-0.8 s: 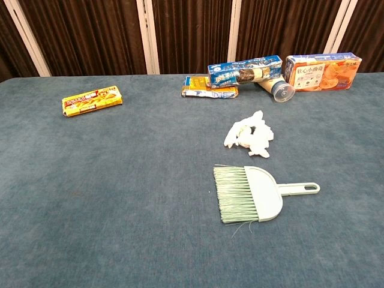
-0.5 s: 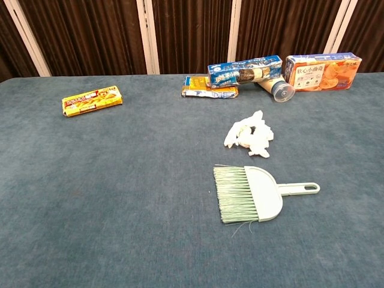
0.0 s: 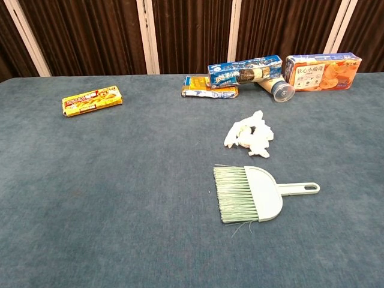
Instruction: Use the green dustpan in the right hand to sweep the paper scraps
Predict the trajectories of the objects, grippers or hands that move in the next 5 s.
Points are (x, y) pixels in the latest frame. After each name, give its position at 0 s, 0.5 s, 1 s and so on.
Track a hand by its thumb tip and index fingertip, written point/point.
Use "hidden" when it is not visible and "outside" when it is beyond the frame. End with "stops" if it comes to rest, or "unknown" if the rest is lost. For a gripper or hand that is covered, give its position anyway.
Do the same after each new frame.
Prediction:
light green hand brush: (254, 194) (254, 194) (254, 194) (254, 194) (254, 194) (256, 194) (254, 193) (241, 158) (236, 142) (270, 117) (294, 87)
white crumpled paper scraps: (251, 134) (251, 134) (251, 134) (251, 134) (251, 134) (251, 134) (251, 134) (251, 134) (251, 134) (264, 129) (275, 129)
right robot hand: outside (383, 155)/(362, 104) (308, 184)/(292, 163) (295, 192)/(282, 173) (296, 197)/(284, 179) (298, 200)/(290, 186) (297, 193)/(292, 183) (283, 152)/(278, 141) (275, 132)/(270, 122) (307, 105)/(303, 97) (340, 73)/(329, 63)

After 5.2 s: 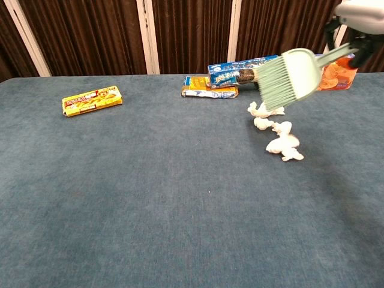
light green hand brush: (295, 77) (248, 123) (301, 112) (334, 93) (298, 89) (266, 109) (298, 101) (342, 76) (321, 103) (273, 160) (252, 184)
white crumpled paper scraps: (277, 130) (277, 129) (280, 125) (284, 122) (287, 124) (287, 125) (294, 124) (304, 122) stops
right robot hand: (347, 62)/(332, 50) (286, 106)/(280, 97) (341, 97)/(335, 89) (373, 73)/(367, 64) (337, 70)/(330, 61) (300, 91)/(294, 82) (333, 83)/(328, 74) (381, 57)/(378, 45) (365, 85)/(361, 72) (320, 142)/(306, 126) (319, 162)/(291, 127)

